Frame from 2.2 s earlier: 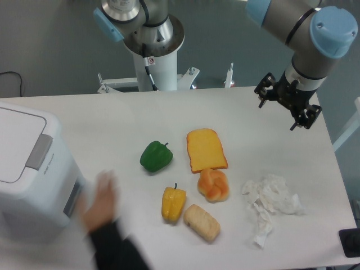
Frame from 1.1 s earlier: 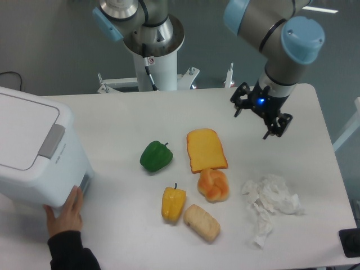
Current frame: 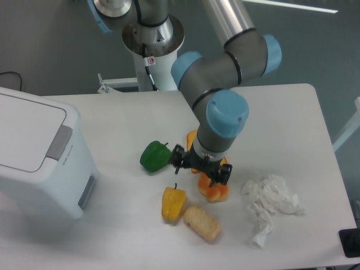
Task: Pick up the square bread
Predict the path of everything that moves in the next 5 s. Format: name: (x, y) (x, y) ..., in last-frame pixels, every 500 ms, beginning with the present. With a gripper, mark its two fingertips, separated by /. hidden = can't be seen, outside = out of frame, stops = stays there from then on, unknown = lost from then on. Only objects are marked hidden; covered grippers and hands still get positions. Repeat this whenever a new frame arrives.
pale square bread piece: (202, 223) (202, 223) (202, 223) (202, 223) (202, 223) (203, 222) (207, 220) (212, 218) stops
gripper: (207, 184)/(176, 173) (212, 196)/(180, 195) (215, 207)/(184, 212) (224, 211)/(194, 219) (220, 215)/(197, 221) (209, 218)/(205, 219) (224, 212)/(194, 221) (225, 209)/(193, 215) (182, 205)/(143, 208) (128, 184)/(85, 180) (108, 159)/(63, 153)

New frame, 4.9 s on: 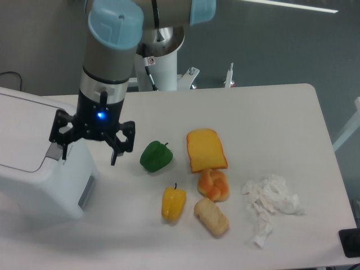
gripper: (111, 165)/(66, 160) (101, 147)/(57, 141) (103, 150)/(59, 143) (105, 151)/(62, 146) (106, 153)/(62, 147) (129, 152)/(85, 148) (198, 177)/(162, 182) (236, 196)/(206, 205) (243, 210)/(216, 220) (242, 209)/(215, 219) (232, 212)/(216, 220)

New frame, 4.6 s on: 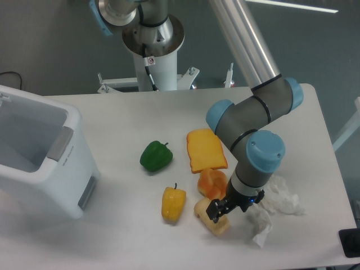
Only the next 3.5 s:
pale square bread piece: (211, 217) (212, 217) (213, 216) (215, 216) (216, 215) (207, 210) (195, 195) (201, 174)
gripper: (241, 209)/(215, 219) (232, 213)/(217, 219) (227, 215)/(220, 218) (225, 217)/(224, 217) (228, 214)/(227, 215) (213, 209)/(213, 209) (198, 193)/(198, 193) (204, 170)/(204, 170)

